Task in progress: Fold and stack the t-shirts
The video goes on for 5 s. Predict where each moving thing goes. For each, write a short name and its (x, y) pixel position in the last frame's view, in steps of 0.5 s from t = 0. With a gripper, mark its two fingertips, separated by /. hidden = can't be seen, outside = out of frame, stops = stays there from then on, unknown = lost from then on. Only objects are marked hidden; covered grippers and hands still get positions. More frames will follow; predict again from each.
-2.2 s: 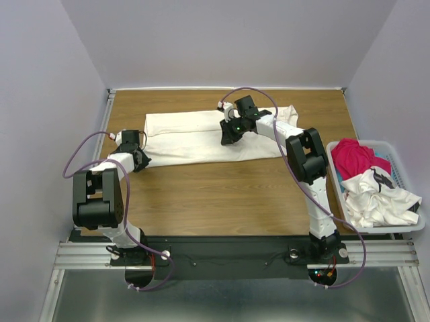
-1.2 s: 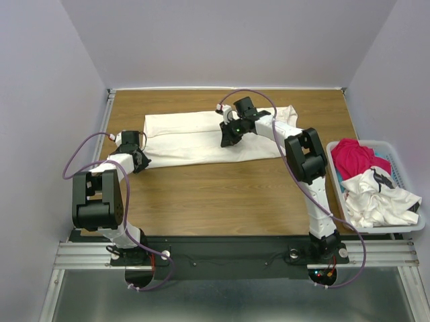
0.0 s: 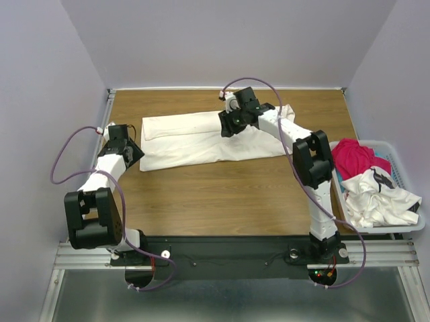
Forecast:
cream white t-shirt: (220, 138) (221, 137) (222, 137) (222, 137) (223, 135) (225, 135) (228, 139) (228, 140) (231, 140) (237, 153) (239, 160)
robot's left gripper: (133, 161)/(140, 156) (152, 159)/(152, 159) (143, 151)/(143, 151) (149, 142)/(159, 137) (157, 162)/(163, 160) (182, 171)/(189, 169) (191, 172)/(205, 169) (166, 165)/(176, 162) (170, 171)/(179, 168) (186, 205)/(196, 200) (185, 192)/(195, 189)
robot's right gripper: (221, 136)/(227, 132) (263, 143)/(270, 144) (286, 145)/(292, 148) (284, 140)/(291, 143) (283, 149)/(288, 151) (276, 118)/(283, 121) (256, 124)/(265, 125) (205, 177)/(210, 174) (220, 204)/(225, 202) (243, 212)/(249, 210) (242, 214)/(246, 212)

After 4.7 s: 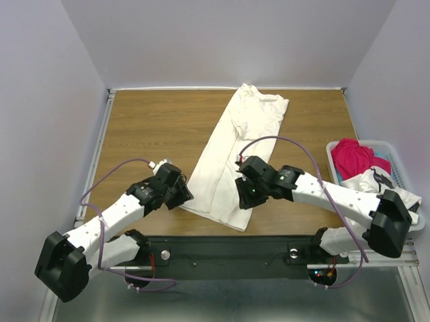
robot's left gripper: (183, 202)/(192, 197) (185, 191)/(195, 189) (169, 179)/(179, 176) (152, 171)/(167, 166) (149, 169)/(165, 164) stops
robot's right gripper: (241, 206)/(246, 204) (243, 218)/(248, 217) (241, 211)/(247, 210) (224, 224)/(229, 221) (222, 221)/(226, 219) (224, 224)/(229, 221) (225, 228)/(231, 223) (230, 225)/(231, 224) stops

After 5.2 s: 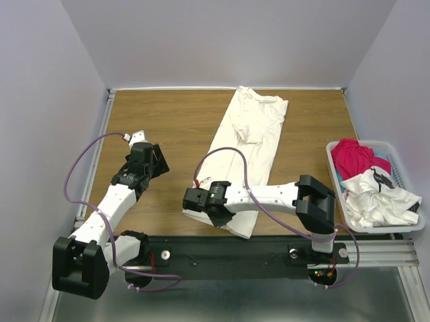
cream white t-shirt: (239, 163) (239, 163) (239, 163) (239, 163) (239, 163) (239, 163) (239, 163) (240, 158) (245, 143) (248, 139) (249, 137)
robot's left gripper: (148, 169)/(164, 164) (151, 170)/(166, 165) (170, 184)/(185, 180) (175, 198)/(191, 196) (178, 203)/(193, 201) (182, 204)/(194, 204) (190, 205)/(190, 205) (190, 200)/(190, 200) (205, 157)/(205, 157) (211, 138)/(211, 138) (216, 135)/(216, 135)
robot's right gripper: (225, 221)/(225, 221) (222, 223)/(222, 223) (230, 221)/(237, 219) (239, 223)/(244, 222) (245, 227)/(254, 227) (244, 229)/(255, 230) (244, 230)/(244, 230) (242, 219)/(242, 219) (266, 178)/(266, 178) (274, 153)/(274, 153) (278, 151)/(278, 151)

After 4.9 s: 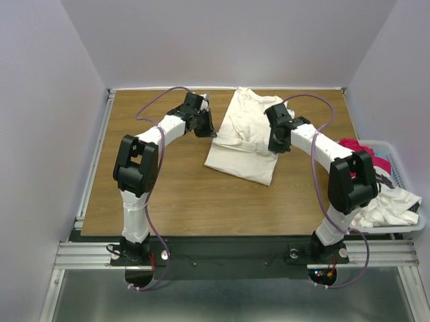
cream white t-shirt: (249, 138) (249, 137) (249, 136) (249, 136) (249, 136) (249, 135) (249, 135) (248, 136) (247, 137) (244, 141) (232, 151)
robot's left gripper: (216, 135)/(216, 135) (219, 130)/(219, 130) (216, 137)/(220, 136) (206, 130)/(217, 129) (215, 159)/(218, 159) (215, 158)/(217, 158) (215, 159)/(217, 158) (214, 163)/(216, 163) (214, 164)/(215, 164) (210, 171)/(211, 171) (186, 187)/(201, 185)
robot's right gripper: (277, 151)/(277, 151) (280, 149)/(280, 149) (277, 151)/(280, 151) (267, 143)/(274, 144) (268, 157)/(269, 157) (268, 152)/(269, 152) (267, 125)/(270, 126) (230, 156)/(232, 156) (235, 135)/(237, 135) (249, 127)/(252, 128) (252, 170)/(263, 173)

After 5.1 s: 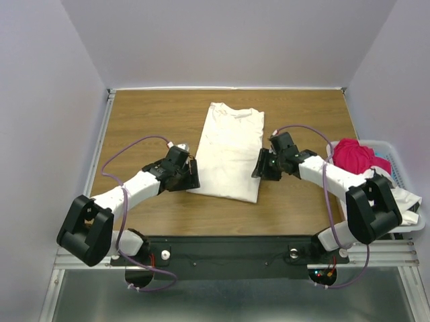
robot's left gripper: (184, 187)/(199, 185) (201, 182)/(204, 181) (197, 182)/(198, 182) (189, 175)/(196, 173) (204, 150)/(207, 150) (192, 161)/(195, 160) (177, 174)/(193, 170) (180, 188)/(194, 186) (184, 185)/(193, 184) (188, 185)/(196, 185) (194, 193)/(194, 193)
robot's right gripper: (251, 176)/(259, 178) (230, 186)/(231, 186) (242, 197)/(242, 197) (249, 174)/(249, 174) (256, 161)/(256, 161) (267, 154)/(267, 154) (265, 157)/(273, 161) (251, 196)/(261, 199) (248, 201)/(258, 204) (250, 202)/(256, 204) (259, 204)/(259, 204)

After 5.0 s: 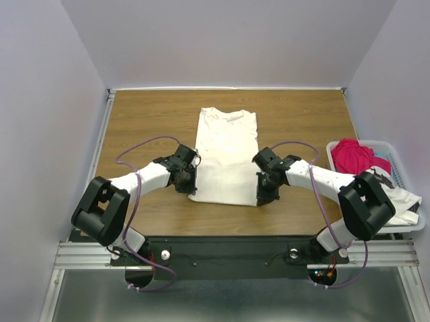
cream white t-shirt: (226, 158) (222, 171) (224, 157) (224, 152) (222, 149) (222, 146) stops
robot's left gripper: (194, 193)/(194, 193) (191, 207)/(191, 207) (192, 169)/(192, 169) (190, 146)/(190, 146) (189, 143)/(189, 143) (189, 138)/(191, 137) (176, 122)/(191, 117) (197, 142)/(204, 141) (197, 121)/(204, 120) (199, 120)/(206, 119) (194, 119)/(200, 117)
robot's right gripper: (259, 204)/(259, 204) (267, 197)/(267, 197) (269, 155)/(269, 155) (260, 126)/(260, 126) (253, 128)/(253, 128) (255, 128)/(255, 128) (255, 121)/(263, 121) (239, 135)/(242, 135) (238, 123)/(241, 123) (232, 115)/(235, 116) (242, 121)/(243, 122)

